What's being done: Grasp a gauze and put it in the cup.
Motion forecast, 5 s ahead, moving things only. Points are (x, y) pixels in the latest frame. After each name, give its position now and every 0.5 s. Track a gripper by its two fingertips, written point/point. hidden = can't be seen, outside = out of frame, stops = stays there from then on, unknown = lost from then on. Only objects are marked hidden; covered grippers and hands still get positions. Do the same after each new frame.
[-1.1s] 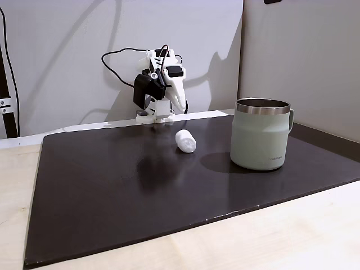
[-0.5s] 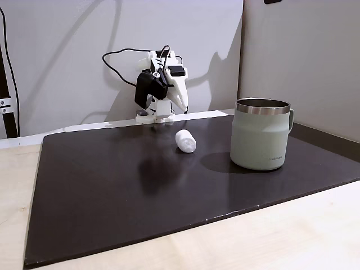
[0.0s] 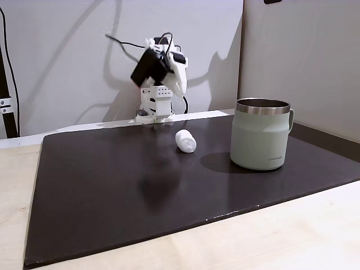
white gauze roll: (186, 141) (186, 141) (186, 141) (185, 141) (184, 141) (183, 141) (179, 139) (186, 127) (210, 102) (233, 76) (257, 80)
white robot gripper: (181, 98)/(184, 95) (174, 101)/(185, 98) (168, 104)/(186, 101) (165, 112)/(188, 110) (168, 128)/(191, 127) (171, 141)/(193, 141) (171, 139)/(187, 139) (180, 128)/(193, 127) (203, 104)/(217, 100) (226, 79)/(241, 74) (248, 83)/(264, 77)

